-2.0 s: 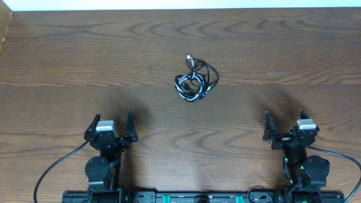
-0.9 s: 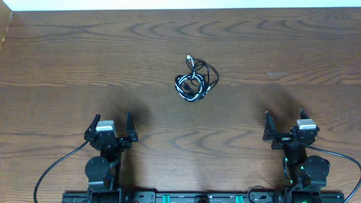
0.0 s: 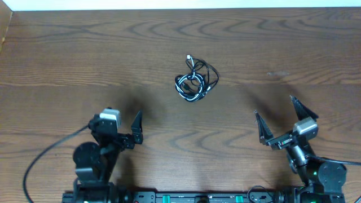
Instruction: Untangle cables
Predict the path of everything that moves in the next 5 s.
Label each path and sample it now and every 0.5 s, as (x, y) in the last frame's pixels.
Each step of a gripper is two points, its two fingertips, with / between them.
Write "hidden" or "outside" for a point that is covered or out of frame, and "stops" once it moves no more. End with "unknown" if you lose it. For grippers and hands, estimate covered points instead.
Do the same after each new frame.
black cable: (196, 81) (196, 81) (196, 81) (196, 81) (197, 81) (199, 82) (202, 82) (205, 82) (204, 84) (201, 87) (199, 86)
white cable: (191, 84) (191, 84) (191, 84) (191, 84) (191, 84) (194, 87) (200, 90) (207, 93) (209, 95) (208, 96) (206, 97)
robot's left gripper: (112, 108)/(141, 113) (120, 85)/(150, 95) (147, 59)/(174, 66) (169, 74)/(192, 74) (187, 79)/(202, 73) (200, 78)/(201, 78) (204, 52)/(205, 52) (203, 45)/(204, 45) (195, 18)/(196, 18) (180, 28)/(181, 28) (179, 32)/(180, 32)
robot's right gripper: (258, 113)/(290, 99) (250, 86)/(275, 65) (246, 52)/(267, 36) (247, 56)/(265, 48) (252, 60)/(270, 59) (253, 60)/(272, 59) (245, 62)/(265, 59) (234, 64)/(254, 60) (224, 68)/(242, 63) (213, 73)/(227, 69) (207, 81)/(217, 79)

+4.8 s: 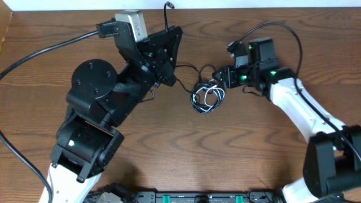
black cable: (200, 86) (198, 87) (196, 87) (195, 90) (194, 94) (192, 101) (190, 107) (195, 92) (202, 77) (204, 83) (201, 88)
white cable: (207, 96) (205, 97) (203, 98) (202, 98) (202, 98) (201, 98) (201, 98) (206, 85) (213, 74) (217, 81) (214, 84)
robot's left gripper: (179, 29)/(180, 29) (179, 35)/(180, 35) (179, 35)/(180, 35) (178, 41)/(180, 41) (153, 63)/(154, 63) (125, 91)/(127, 91) (145, 105)/(146, 105) (158, 90)/(159, 90) (168, 71)/(175, 70) (176, 67)/(198, 70) (187, 69)/(204, 75)
robot's right gripper: (212, 75)/(221, 73) (208, 84)/(218, 82) (208, 89)/(212, 88) (212, 83)/(212, 83) (202, 85)/(207, 83) (196, 85)/(204, 81) (194, 88)/(199, 86) (198, 85)/(198, 85) (218, 54)/(218, 54) (219, 60)/(219, 60) (217, 62)/(217, 62)

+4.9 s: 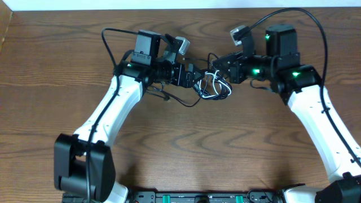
black cable: (201, 87) (202, 88) (202, 89) (198, 86) (188, 84) (192, 79) (197, 90) (186, 93) (186, 98) (186, 99) (186, 85)
white cable: (214, 85) (218, 83) (222, 82) (216, 76) (199, 77) (204, 72) (209, 85) (197, 80) (199, 83) (198, 84) (188, 81)
robot's left gripper: (186, 68)/(204, 75) (199, 70)/(213, 77) (209, 75)/(213, 77) (202, 77)/(202, 77) (187, 79)/(188, 79) (190, 70)/(191, 71) (197, 80)/(198, 81) (182, 82)/(183, 82) (188, 84)/(189, 84) (188, 83)/(189, 83) (178, 84)/(179, 84)
robot's right gripper: (215, 63)/(215, 63) (222, 61)/(222, 61) (221, 62)/(221, 62) (231, 49)/(231, 49) (286, 28)/(286, 28) (254, 36)/(264, 32) (232, 43)/(245, 32) (225, 52)/(237, 46) (194, 65)/(203, 54) (178, 66)/(183, 59) (205, 41)/(205, 41)

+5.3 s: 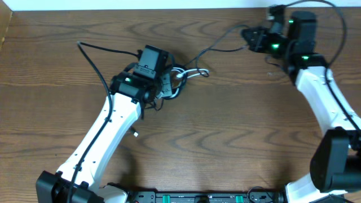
black cable: (186, 75) (197, 75) (170, 78) (164, 76) (188, 71) (192, 72) (192, 72) (187, 73) (174, 74) (162, 74) (161, 70)
white cable: (181, 80) (170, 77) (153, 74) (139, 77) (173, 67) (180, 67) (179, 66) (171, 66) (151, 66) (130, 66) (126, 61)
robot's left gripper: (159, 85)/(160, 85) (147, 83)/(149, 83) (133, 81)/(134, 81) (121, 78)/(121, 78) (161, 63)/(162, 63) (166, 61)/(167, 61) (166, 61)/(166, 61) (160, 58)/(161, 58) (124, 52)/(124, 51) (108, 51)/(108, 51) (121, 52)/(122, 52)
robot's right gripper: (243, 32)/(243, 32) (295, 53)/(295, 53) (336, 68)/(336, 68) (331, 55)/(331, 56) (244, 42)/(256, 44) (222, 51)/(234, 58) (206, 66)/(216, 73) (227, 73)/(227, 73) (276, 75)/(276, 75) (317, 85)/(317, 85) (267, 57)/(273, 61)

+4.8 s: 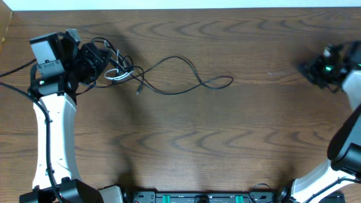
black cable: (154, 74) (175, 60) (180, 57) (183, 54) (183, 54) (183, 53) (190, 49) (198, 53) (193, 58) (197, 61) (199, 64)
white cable: (117, 66) (146, 50) (159, 43) (170, 38) (170, 38) (170, 37) (174, 32) (180, 35) (169, 42) (179, 47) (183, 50)
robot's left gripper: (110, 53)/(110, 53) (142, 43)/(142, 43) (161, 29)/(161, 30) (161, 19)/(161, 18) (161, 18)/(161, 17) (161, 18)/(161, 17) (162, 19)/(162, 18) (165, 22)/(165, 21) (167, 33)/(167, 32) (171, 37)/(171, 37) (183, 43)/(183, 43)
robot's right gripper: (297, 66)/(299, 68) (232, 57)/(239, 56) (222, 48)/(229, 43) (206, 56)/(215, 49) (204, 73)/(210, 60) (192, 72)/(194, 70) (211, 60)/(211, 60) (228, 66)/(228, 66) (227, 56)/(237, 54) (202, 65)/(211, 54) (203, 57)/(205, 55)

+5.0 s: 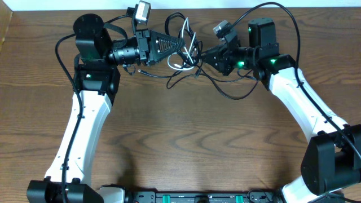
black cable: (199, 64) (196, 76) (195, 78) (191, 82) (188, 84) (189, 82) (196, 83) (194, 82) (192, 82) (188, 82) (184, 82)
white cable: (183, 50) (182, 69) (179, 67) (178, 68) (177, 68) (177, 66) (175, 76) (175, 77) (175, 78) (173, 75) (172, 73)
robot's left gripper: (183, 43)/(183, 43) (183, 62)/(183, 62) (180, 51)/(180, 51) (179, 45)/(180, 44) (179, 44)/(179, 43) (179, 42)/(179, 41) (176, 67)/(176, 66) (175, 67)/(176, 67) (178, 66)/(179, 66) (179, 61)/(179, 60) (177, 52)/(177, 52)
robot's right gripper: (203, 57)/(205, 55) (216, 55)/(217, 54) (204, 69)/(210, 61) (192, 69)/(195, 64) (183, 70)/(187, 65) (182, 68)/(182, 68) (211, 52)/(211, 52) (204, 48)/(204, 48) (194, 45)/(194, 45) (186, 50)/(186, 50) (179, 58)/(179, 58)

